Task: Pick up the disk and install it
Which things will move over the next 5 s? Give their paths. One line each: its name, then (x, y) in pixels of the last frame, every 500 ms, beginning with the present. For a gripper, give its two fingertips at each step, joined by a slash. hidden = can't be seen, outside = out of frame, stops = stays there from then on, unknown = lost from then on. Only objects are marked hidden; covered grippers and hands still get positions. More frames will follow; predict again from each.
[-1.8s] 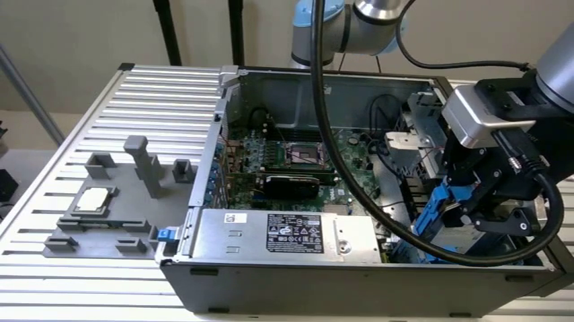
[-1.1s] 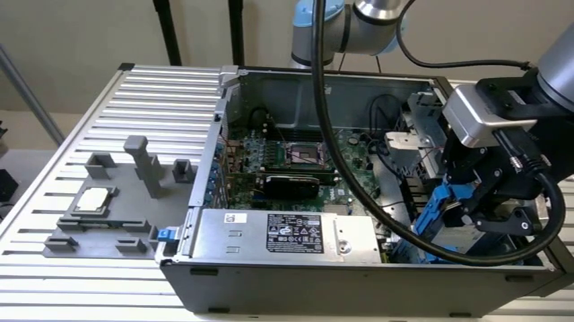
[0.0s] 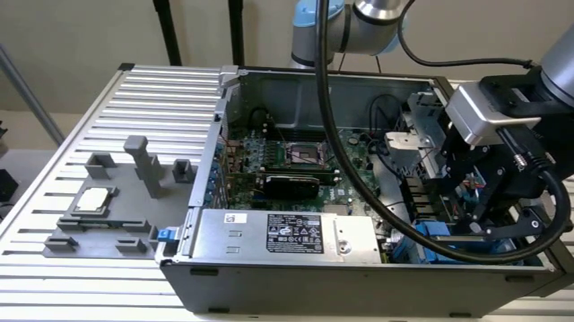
gripper: (437, 142)/(474, 192) (440, 139)/(478, 189) (441, 138)/(479, 188) (441, 138)/(479, 188) (441, 138)/(479, 188) (443, 137)/(482, 187) (455, 128)/(496, 178) (479, 155)/(479, 155) (483, 157)/(483, 157) (481, 160)/(481, 160) (478, 161)/(478, 161)

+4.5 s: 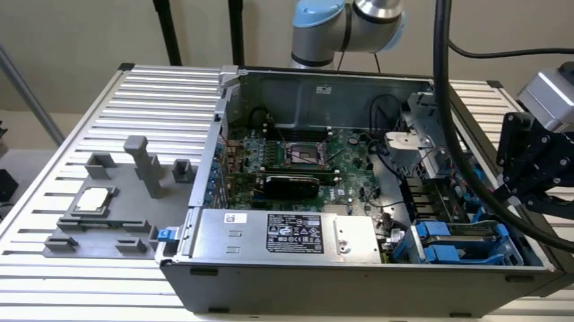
gripper: (481, 160)/(481, 160) (478, 161)/(478, 161) (473, 162)/(473, 162) (467, 162)/(467, 162) (455, 134)/(491, 179) (452, 134)/(488, 178) (449, 134)/(485, 179) (452, 136)/(489, 182) (459, 141)/(497, 189) (466, 143)/(506, 191) (469, 143)/(509, 190)

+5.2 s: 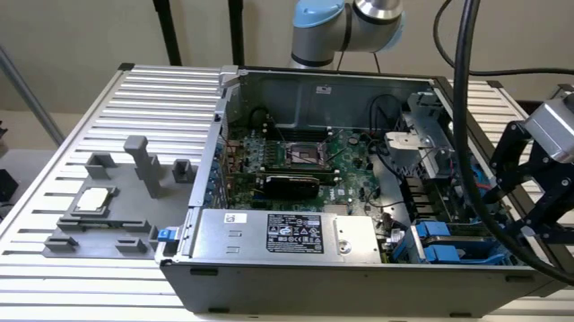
gripper: (468, 143)/(509, 190) (467, 144)/(510, 191) (467, 145)/(511, 191) (467, 144)/(511, 190) (466, 144)/(509, 189) (480, 170)/(480, 170) (479, 169)/(479, 169) (479, 168)/(479, 168) (479, 168)/(479, 168) (478, 168)/(478, 168) (473, 169)/(473, 169)

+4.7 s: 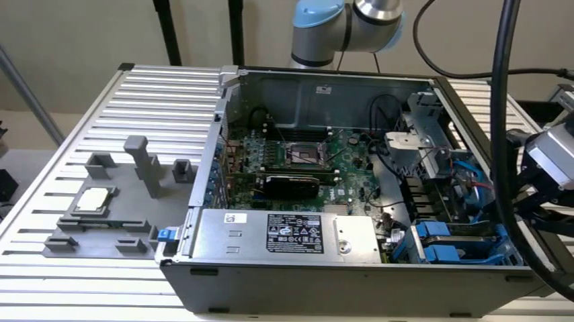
gripper: (477, 168)/(477, 168) (471, 169)/(471, 169) (469, 169)/(469, 169) (470, 169)/(470, 169) (468, 170)/(468, 170) (461, 173)/(461, 173) (458, 174)/(458, 174) (459, 174)/(459, 174) (460, 174)/(460, 174) (462, 176)/(462, 176) (465, 177)/(465, 177)

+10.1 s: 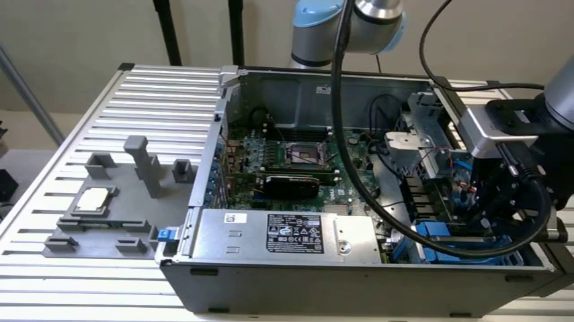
gripper: (463, 178)/(463, 178) (463, 178)/(463, 178) (462, 179)/(462, 179) (462, 179)/(462, 179) (461, 179)/(461, 179) (452, 152)/(483, 198) (456, 148)/(487, 195) stops

